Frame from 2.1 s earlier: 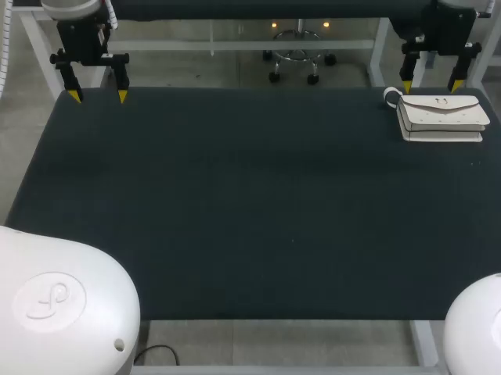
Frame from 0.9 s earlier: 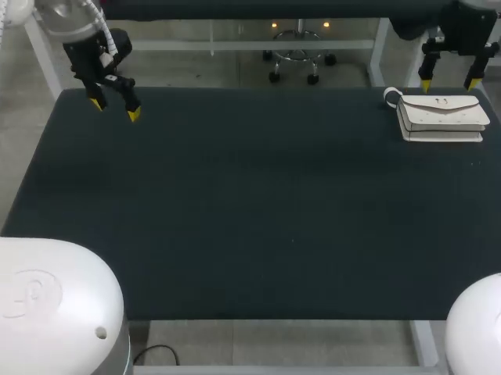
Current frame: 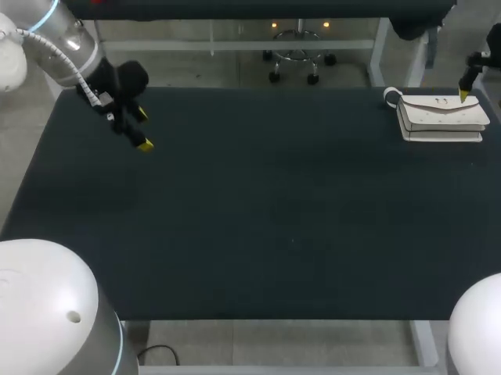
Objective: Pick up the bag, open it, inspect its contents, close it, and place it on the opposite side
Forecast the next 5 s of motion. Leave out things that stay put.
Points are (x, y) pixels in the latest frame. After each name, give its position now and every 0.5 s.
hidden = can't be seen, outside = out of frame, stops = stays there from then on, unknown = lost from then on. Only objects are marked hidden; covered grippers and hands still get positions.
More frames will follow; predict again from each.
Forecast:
robot's left gripper: (144, 129) (156, 140) (174, 146) (182, 148) stops
robot's right gripper: (485, 101) (494, 108) (499, 114) (498, 112) (492, 110) (478, 106) (469, 104) (490, 105) (498, 115) stops

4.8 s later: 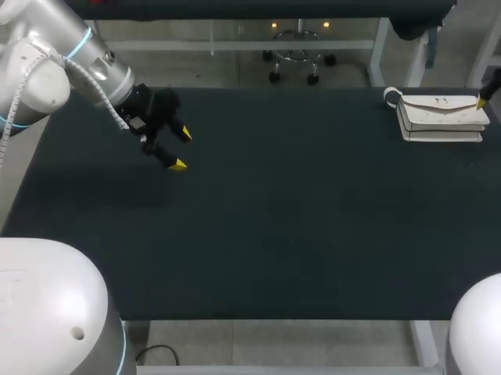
white handbag: (442, 118) (442, 118) (442, 118) (442, 118) (441, 118) (436, 119) (428, 122) (417, 127) (404, 131) (390, 136) (387, 137)
robot's right gripper: (499, 112) (497, 111) (492, 109) (489, 113) (482, 113) (479, 115) (470, 118) (459, 120) (445, 124) (429, 129) (429, 129)

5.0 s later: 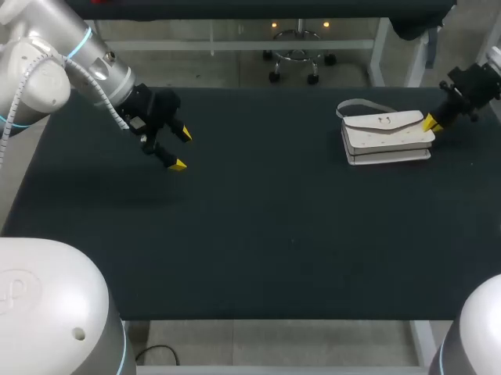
white handbag: (387, 137) (369, 140) (349, 148) (345, 152) (345, 152) (345, 152) (343, 154) (337, 155) (327, 157) (311, 162) (289, 169)
robot's right gripper: (429, 129) (410, 134) (391, 142) (388, 145) (391, 143) (389, 145) (384, 148) (376, 153) (375, 152) (346, 160) (325, 168)

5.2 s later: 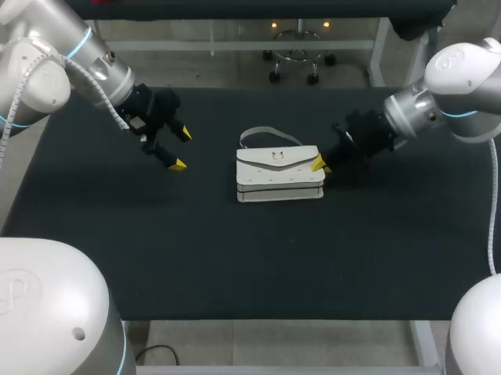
white handbag: (280, 172) (271, 173) (265, 173) stops
robot's left gripper: (183, 150) (183, 150) (183, 150) (183, 150) (183, 150) (183, 150) (183, 150) (183, 150) (198, 145) (199, 151) (202, 151)
robot's right gripper: (319, 169) (310, 172) (303, 171) (302, 171) (303, 172) (316, 164) (316, 153) (309, 157) (301, 161) (302, 176) (300, 178)

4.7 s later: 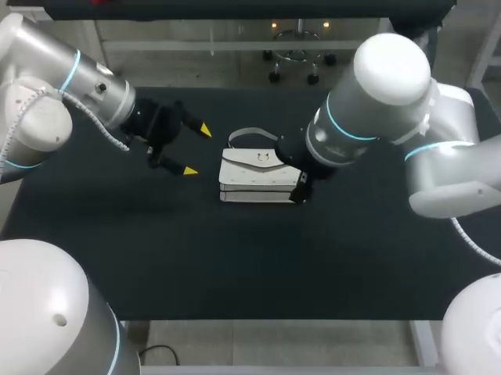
robot's left gripper: (199, 151) (205, 152) (215, 151) (222, 150) (227, 148) (235, 153) (238, 162) (243, 161) (248, 159) (247, 149) (244, 130)
robot's right gripper: (302, 177) (301, 185) (290, 183) stops

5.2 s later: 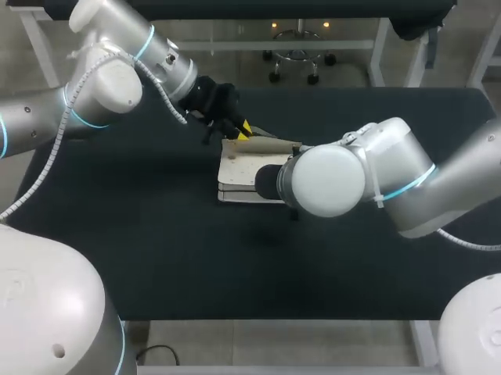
white handbag: (261, 170) (261, 171) (261, 171) (261, 170) (260, 168) (258, 165) (256, 163) (255, 159) (255, 154) (258, 150) (257, 145)
robot's left gripper: (245, 133) (244, 142) (252, 142) (253, 141) (253, 140) (252, 134) (250, 131) (249, 127) (250, 113) (250, 109) (249, 104)
robot's right gripper: (290, 182) (290, 182) (290, 182) (290, 182) (291, 182) (288, 183) (290, 178) (291, 162) (288, 153) (287, 140) (284, 133)

